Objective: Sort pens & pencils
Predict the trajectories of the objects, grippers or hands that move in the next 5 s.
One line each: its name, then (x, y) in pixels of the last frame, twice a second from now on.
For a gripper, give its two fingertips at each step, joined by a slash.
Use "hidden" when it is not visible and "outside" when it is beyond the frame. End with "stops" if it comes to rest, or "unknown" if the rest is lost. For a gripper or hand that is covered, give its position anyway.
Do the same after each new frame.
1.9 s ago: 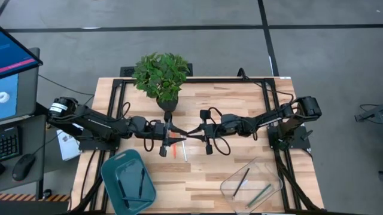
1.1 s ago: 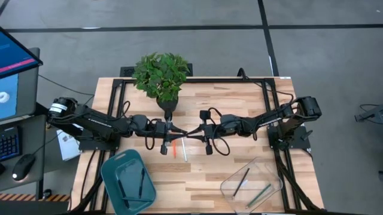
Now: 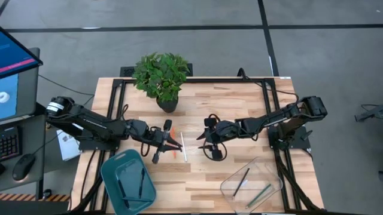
black pen: (172, 143) (153, 156) (138, 166) (132, 169) hidden hidden (127, 179) stops
robot's left gripper: (182, 147)/(182, 148) (163, 162)/(163, 163) (147, 171)/(146, 171) (138, 171)/(138, 172) (128, 171)/(128, 172) (130, 169)/(130, 172) (152, 151)/(153, 155) (168, 135)/(170, 138) (170, 138)/(173, 140) stops
robot's right gripper: (198, 148)/(197, 139) (198, 146)/(197, 138) (200, 148)/(199, 140) (203, 153)/(201, 145) (204, 152)/(201, 143) (204, 152)/(201, 143) (204, 154)/(202, 145) (205, 142)/(203, 134) (204, 136)/(203, 128) stops

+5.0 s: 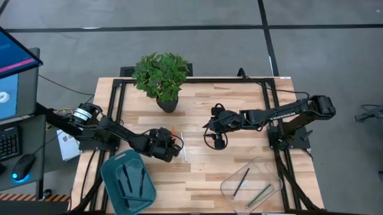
orange pencil: (174, 142) (174, 142) (175, 142) (175, 142) (174, 142) (173, 142) (173, 142) (173, 141) (177, 135) (169, 125) (169, 127)
robot's left gripper: (172, 137)/(175, 139) (172, 138)/(175, 139) (173, 137)/(175, 139) (170, 140)/(173, 142) (170, 141)/(172, 142) (172, 142)/(172, 142) (172, 141)/(173, 141) (173, 140)/(173, 140) (177, 135)/(177, 135) (168, 123)/(168, 123) (170, 126)/(170, 127)
robot's right gripper: (203, 135)/(203, 127) (203, 135)/(202, 127) (202, 135)/(202, 127) (202, 135)/(202, 127) (202, 135)/(202, 127) (202, 135)/(202, 127) (202, 135)/(202, 127) (202, 135)/(202, 127) (212, 151)/(209, 143) (217, 143)/(217, 135) (200, 131)/(201, 123)

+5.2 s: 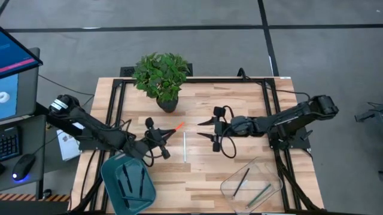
orange pencil: (172, 131) (190, 140) (198, 149) (200, 151) (200, 152) (200, 152) (200, 152) (202, 149) stops
robot's left gripper: (175, 130)/(175, 130) (179, 133)/(179, 134) (178, 138)/(178, 138) stops
robot's right gripper: (198, 133)/(198, 124) (196, 132)/(196, 123) (205, 139)/(205, 131) (209, 146)/(210, 139) (203, 150)/(204, 143) (202, 155)/(203, 148) (202, 153)/(204, 146) (200, 153)/(202, 147) (201, 149)/(203, 144) (202, 148)/(203, 146) (202, 148)/(203, 147)

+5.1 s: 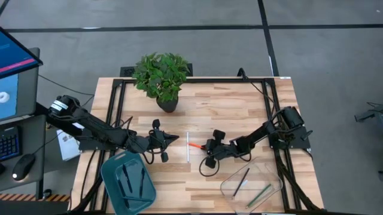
orange pencil: (202, 148) (202, 148) (202, 148) (202, 148) (202, 148) (202, 148) (202, 145) (204, 140) (206, 137) (215, 148) (236, 171)
robot's right gripper: (202, 148)/(203, 147) (202, 148)/(202, 147) (201, 148)/(201, 147) (201, 148)/(201, 147) (201, 148)/(201, 147) (201, 148)/(201, 147) (200, 146)/(201, 144) (203, 141)/(204, 140) (205, 133)/(206, 131) (211, 145)/(211, 144) (239, 176)/(238, 175)

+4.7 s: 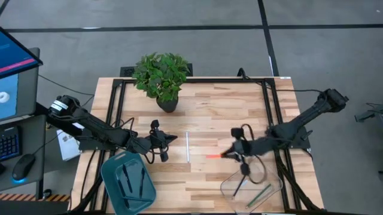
orange pencil: (221, 156) (245, 181) (250, 185) (248, 182) stops
robot's left gripper: (177, 137)/(177, 137) (177, 135)/(177, 135) (175, 136)/(175, 136) (175, 136)/(175, 136) (175, 136)/(175, 136) (173, 141)/(173, 141) (170, 138)/(171, 138) (173, 145)/(173, 145) (177, 149)/(177, 149) (179, 152)/(179, 152) (180, 149)/(180, 149)
robot's right gripper: (221, 155)/(220, 154) (250, 187)/(249, 185) (250, 184)/(249, 183) (249, 183)/(248, 180) (239, 171)/(239, 167) (221, 135)/(223, 132) (202, 137)/(204, 134) (198, 137)/(200, 134) (200, 137)/(201, 134) (200, 137)/(201, 134) (203, 131)/(204, 128)

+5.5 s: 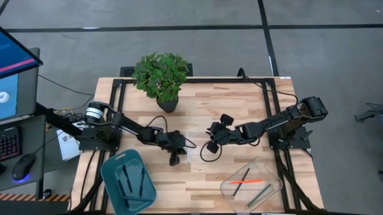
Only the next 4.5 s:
white pencil: (187, 147) (188, 147) (189, 147) (191, 147) (196, 146) (201, 145) stops
robot's left gripper: (185, 154)/(185, 154) (190, 155)/(190, 155) (187, 158)/(187, 158) (187, 157)/(187, 157) (188, 156)/(188, 156) (196, 159)/(196, 159) (197, 147)/(197, 147) (189, 142)/(189, 145) (182, 137)/(182, 140) (187, 136)/(187, 140)
robot's right gripper: (206, 132)/(207, 129) (211, 130)/(213, 127) (218, 130)/(220, 127) (219, 130)/(220, 127) (219, 130)/(220, 128) (219, 132)/(221, 129) (219, 134)/(221, 131) (215, 139)/(216, 136) (216, 143)/(217, 140) (217, 142)/(218, 139)

